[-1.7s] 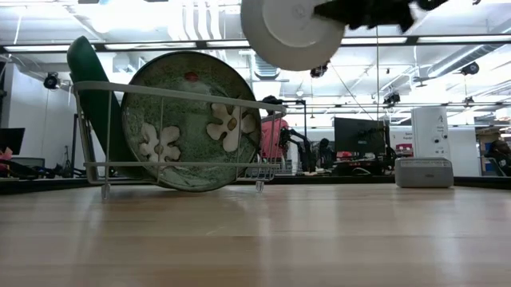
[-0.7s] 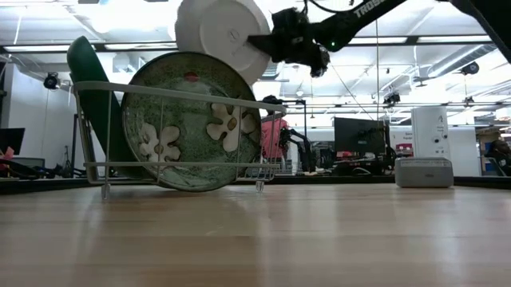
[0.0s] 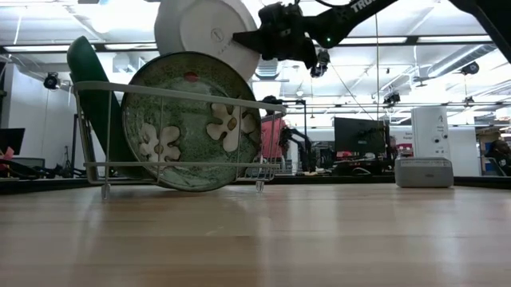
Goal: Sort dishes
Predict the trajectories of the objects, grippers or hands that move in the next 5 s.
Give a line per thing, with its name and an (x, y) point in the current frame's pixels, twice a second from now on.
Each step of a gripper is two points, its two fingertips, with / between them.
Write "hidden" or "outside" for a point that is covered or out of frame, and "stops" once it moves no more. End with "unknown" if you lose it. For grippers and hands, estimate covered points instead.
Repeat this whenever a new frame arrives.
white plate: (208, 38) (207, 50) (204, 63) (196, 81) hidden hidden hidden hidden hidden hidden hidden
robot's right gripper: (233, 35)/(232, 36) (231, 40)/(230, 41) (229, 54)/(228, 55) (222, 67)/(221, 68) (216, 94)/(215, 95) (211, 110)/(210, 111) (211, 109)/(206, 115) (222, 105)/(216, 115) (229, 89)/(222, 104) (244, 82)/(239, 96) (284, 109)/(284, 117)

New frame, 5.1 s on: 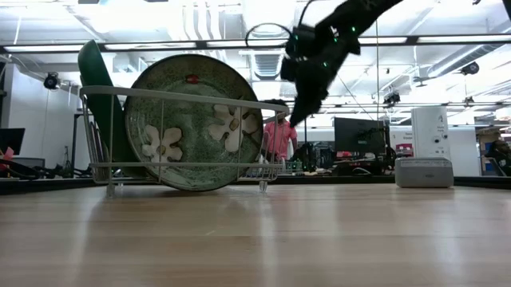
white plate: hidden hidden hidden (145, 131) (138, 131) stops
white wire dish rack: (184, 139) (180, 139) (137, 136) (116, 136) (105, 136) stops
green floral plate: (193, 123) (190, 122) (146, 112) (119, 116) (103, 115) (97, 113) stops
large dark green dish: (109, 110) (106, 110) (74, 109) (61, 109) (49, 109) stops
robot's left gripper: outside outside outside outside outside outside outside outside outside (89, 11)/(98, 10) (76, 36)/(86, 36)
robot's right gripper: (291, 121)/(291, 127) (279, 127)/(279, 131) (255, 103)/(254, 105) (232, 113)/(231, 114) (221, 101)/(221, 103) (268, 142)/(268, 143) (284, 59)/(284, 59) outside (387, 26)/(387, 26) stops

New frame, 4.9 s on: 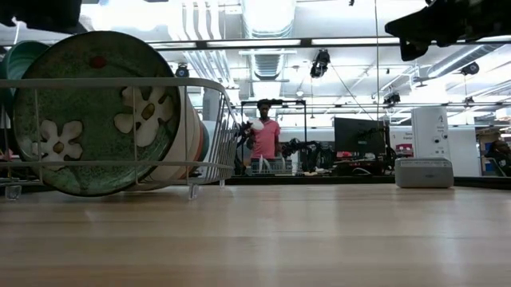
robot's left gripper: (78, 31)/(88, 32) (71, 49)/(82, 49) (74, 55)/(85, 54) (72, 46)/(84, 48) (69, 47)/(81, 51) (70, 51)/(81, 54) stops
robot's right gripper: (386, 29)/(386, 29) (386, 29)/(386, 29) (386, 29)/(386, 29) (386, 29)/(386, 29) (386, 30)/(386, 30) (386, 30)/(386, 30) (389, 29)/(389, 29) (412, 16)/(411, 16) (442, 20)/(442, 20) (442, 32)/(442, 32) (442, 34)/(442, 34)

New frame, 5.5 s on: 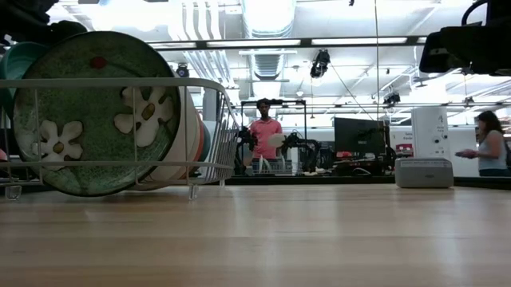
robot's left gripper: (73, 52)/(84, 55) (64, 46)/(76, 49) (51, 32)/(59, 40) (72, 46)/(72, 57) (70, 48)/(70, 60) (73, 59)/(72, 72) stops

